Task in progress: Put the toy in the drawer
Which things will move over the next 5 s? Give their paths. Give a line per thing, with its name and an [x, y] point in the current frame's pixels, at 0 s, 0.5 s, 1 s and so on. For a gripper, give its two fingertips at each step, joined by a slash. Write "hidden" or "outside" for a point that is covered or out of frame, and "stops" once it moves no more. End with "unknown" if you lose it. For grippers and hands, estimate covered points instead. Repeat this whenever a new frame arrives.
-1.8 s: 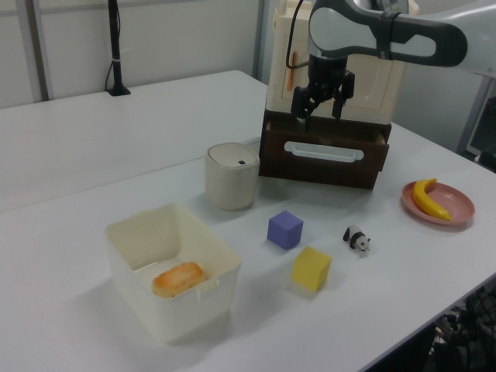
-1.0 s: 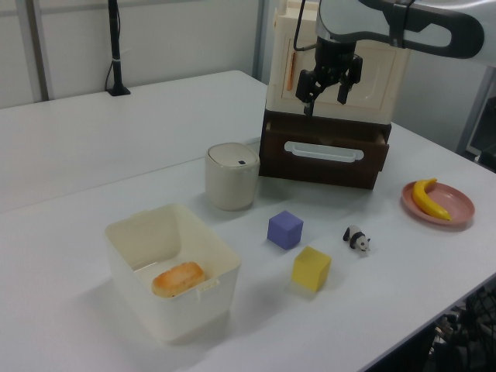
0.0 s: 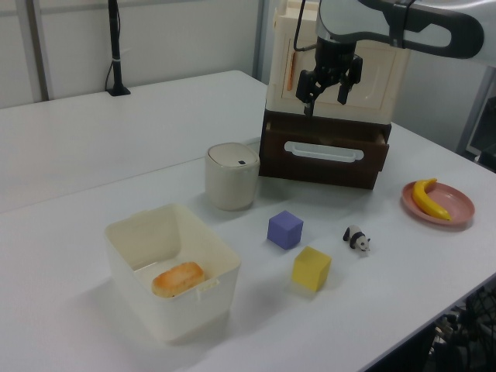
gripper: [340, 103]/[309, 114] [340, 103]/[309, 114] [341, 104]/[310, 115] [345, 117]/[317, 131] [360, 120]/[335, 136] [365, 156]/[341, 176] [365, 159]/[339, 176] [369, 181]/[343, 197] [373, 185]/[347, 200] [375, 208]/[350, 224] [381, 218]/[357, 233]

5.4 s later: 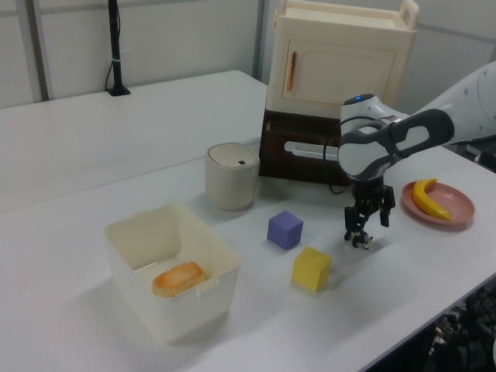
panda toy: [358, 237] [360, 236] [360, 236] [360, 236] [360, 236] [360, 236] [358, 232] [352, 197] [346, 131] [351, 126] [349, 123]
gripper: [385, 226]/[362, 241] [379, 219]/[362, 233] [368, 209]/[355, 225] [362, 219]/[352, 232] [361, 223]/[354, 232] [367, 227]/[354, 245] [364, 235]/[358, 243] [361, 200]/[354, 208] [349, 124]/[340, 132] [355, 125]/[345, 132] [357, 119]/[345, 124]

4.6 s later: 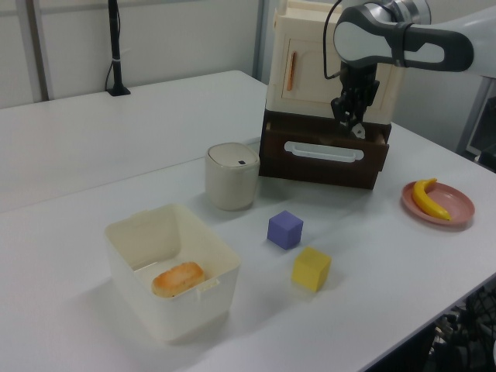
panda toy: [353, 128] [347, 121] [351, 125] [352, 129] [348, 138] stops
gripper: [358, 124]/[347, 131] [355, 119]/[343, 123] [359, 124]/[348, 128] [360, 127]/[348, 131] [371, 122]/[343, 132] [370, 121]/[342, 131] [355, 113]/[327, 124] [349, 90]/[318, 101] [357, 84]/[324, 95] [356, 100]/[323, 112] [357, 98]/[325, 110]

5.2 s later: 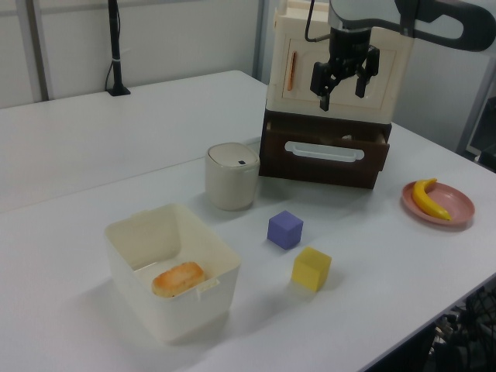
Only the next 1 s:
gripper: [358, 96]/[326, 108] [359, 96]/[326, 108] [349, 100]/[316, 108]

